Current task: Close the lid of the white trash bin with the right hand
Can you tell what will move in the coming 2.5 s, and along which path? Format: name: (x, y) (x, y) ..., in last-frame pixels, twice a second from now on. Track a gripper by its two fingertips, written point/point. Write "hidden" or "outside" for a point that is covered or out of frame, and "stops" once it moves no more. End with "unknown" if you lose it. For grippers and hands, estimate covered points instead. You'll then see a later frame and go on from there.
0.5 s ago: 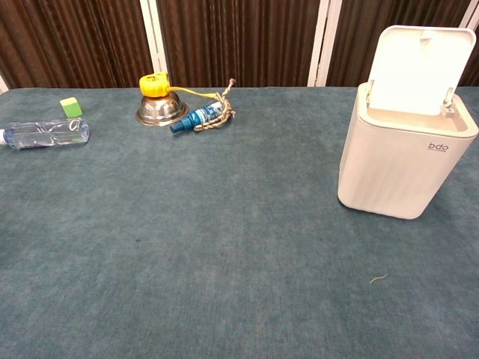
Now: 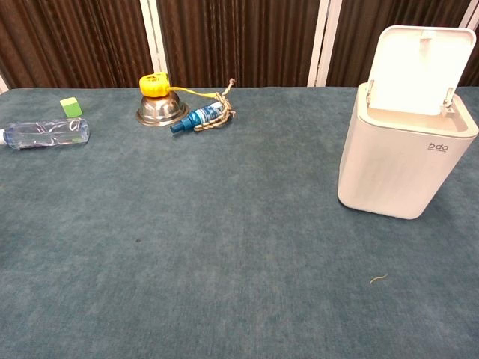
white trash bin lid: (419, 70) (419, 70) (419, 70) (420, 76) (416, 97) (412, 107)
right gripper: outside outside (442, 23)/(475, 51) (439, 43)/(477, 71) (424, 95)/(477, 118) (430, 75)/(478, 95)

